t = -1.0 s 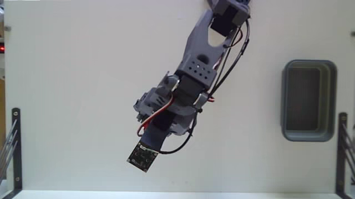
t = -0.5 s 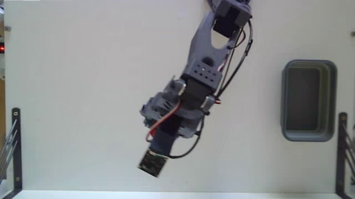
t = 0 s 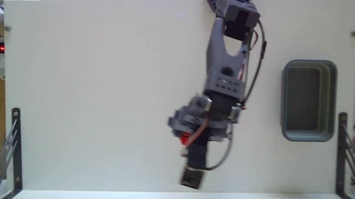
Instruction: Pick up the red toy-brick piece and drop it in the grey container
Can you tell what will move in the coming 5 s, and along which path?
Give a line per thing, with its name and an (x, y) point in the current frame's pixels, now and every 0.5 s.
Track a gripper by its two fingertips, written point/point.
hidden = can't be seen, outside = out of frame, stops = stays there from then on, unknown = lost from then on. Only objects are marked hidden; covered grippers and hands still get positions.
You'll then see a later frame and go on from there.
red toy-brick piece: (191, 128) (233, 134) (271, 127) (293, 120) (304, 113) (309, 109) (298, 110) stops
gripper: (197, 146)/(202, 129) (242, 151)/(242, 133) (286, 141)/(281, 124) (318, 124)/(308, 108) (334, 115)/(322, 100) (334, 115)/(322, 100) (336, 113)/(302, 70) (336, 113)/(302, 70) (329, 112)/(297, 68) (310, 111)/(284, 65) (285, 107)/(267, 59)

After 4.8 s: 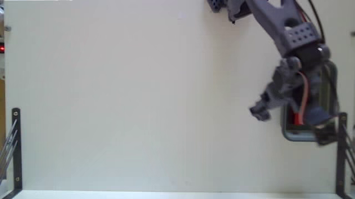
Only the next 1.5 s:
gripper: (295, 109)/(274, 62) (270, 102)/(258, 54) (251, 92)/(247, 46) (242, 86)/(243, 41)

